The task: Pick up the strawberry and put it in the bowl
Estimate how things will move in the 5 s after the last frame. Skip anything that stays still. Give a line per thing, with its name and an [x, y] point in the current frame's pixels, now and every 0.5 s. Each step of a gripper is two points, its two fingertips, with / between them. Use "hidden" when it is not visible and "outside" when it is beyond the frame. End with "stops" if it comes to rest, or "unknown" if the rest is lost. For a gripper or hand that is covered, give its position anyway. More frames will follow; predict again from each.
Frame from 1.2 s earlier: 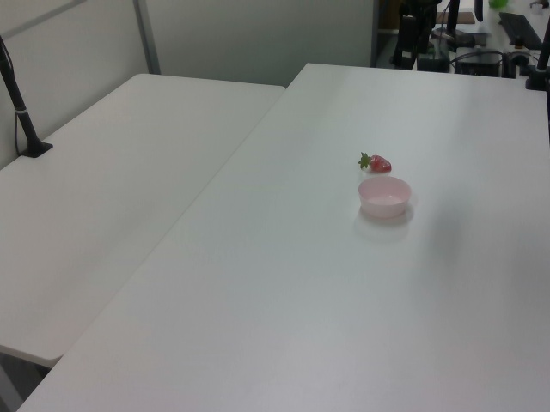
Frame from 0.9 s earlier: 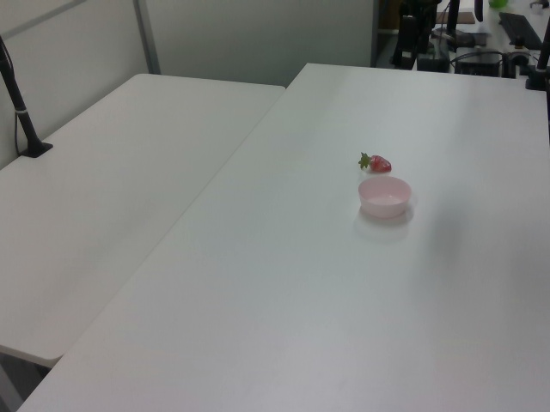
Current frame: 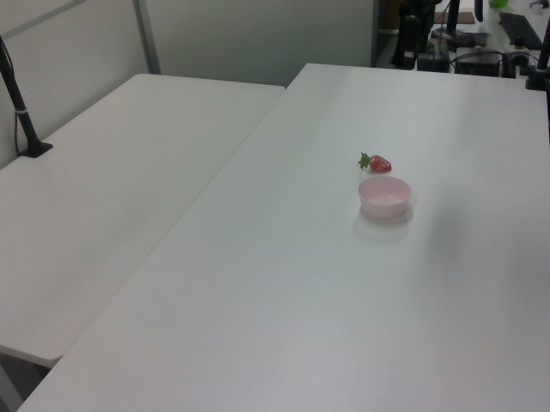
red strawberry: [377, 163] [377, 163] [377, 163] [377, 163] [377, 163] [376, 163] [380, 155] [386, 158] [386, 174] [383, 192] [382, 200]
gripper: [420, 53]/[409, 68] [417, 59]/[419, 76] [400, 104]/[402, 123] [390, 130]/[390, 150] [387, 153]/[384, 171] [379, 162]/[376, 170] [378, 156]/[374, 164] [391, 155]/[390, 163] [390, 178]/[388, 187] [391, 159]/[382, 179] [417, 80]/[404, 98]

